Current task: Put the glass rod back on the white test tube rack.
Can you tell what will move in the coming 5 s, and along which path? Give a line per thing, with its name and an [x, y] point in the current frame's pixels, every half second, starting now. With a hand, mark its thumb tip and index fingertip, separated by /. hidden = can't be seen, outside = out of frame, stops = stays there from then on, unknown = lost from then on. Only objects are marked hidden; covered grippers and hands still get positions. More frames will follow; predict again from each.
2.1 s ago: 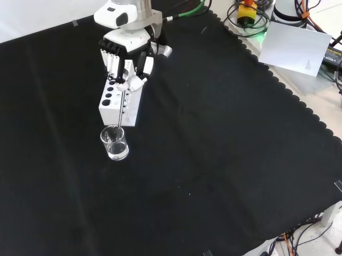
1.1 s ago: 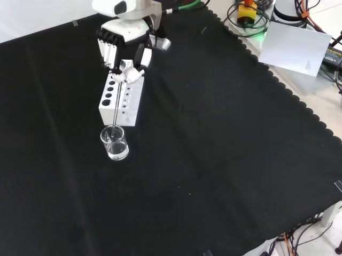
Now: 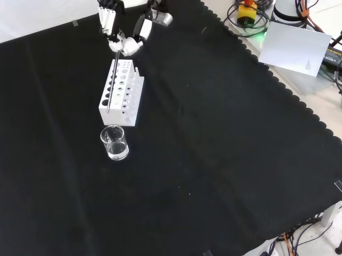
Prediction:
glass rod: [113, 80] [110, 73] [108, 68] [107, 65] [102, 52] [98, 39] [94, 26] [100, 21] [107, 20] [110, 29] [114, 33]
white five-fingered robot hand: [123, 50]/[115, 47] [119, 42]/[111, 39] [118, 37]/[109, 34] [116, 34]/[107, 30] [111, 23]/[103, 20] [106, 11]/[98, 10] [102, 0]/[93, 0] [109, 0]/[100, 0] [116, 0]/[107, 0] [118, 1]/[110, 0] [122, 5]/[114, 1]

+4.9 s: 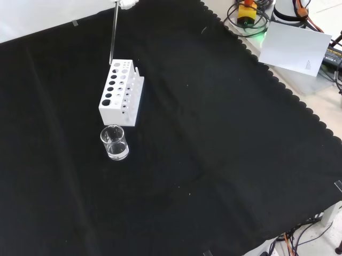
glass rod: [114, 32] [116, 37] [118, 42] [118, 44] [118, 45] [114, 47] [114, 49] [113, 51] [114, 60] [114, 64] [115, 63]
white five-fingered robot hand: [122, 4]/[114, 0] [124, 9]/[116, 5] [125, 14]/[117, 10] [124, 16]/[117, 13] [124, 17]/[116, 14] [120, 18]/[113, 15] [119, 21]/[111, 18] [117, 24]/[109, 21] [117, 34]/[110, 32] [118, 38]/[110, 36] [119, 37]/[110, 35]

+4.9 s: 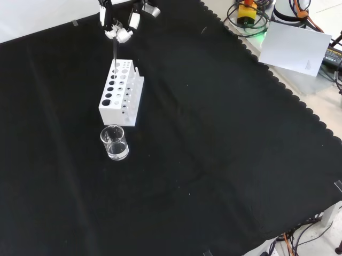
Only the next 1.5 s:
white five-fingered robot hand: [119, 37]/[112, 35] [122, 39]/[105, 37] [122, 36]/[104, 33] [122, 34]/[103, 30]

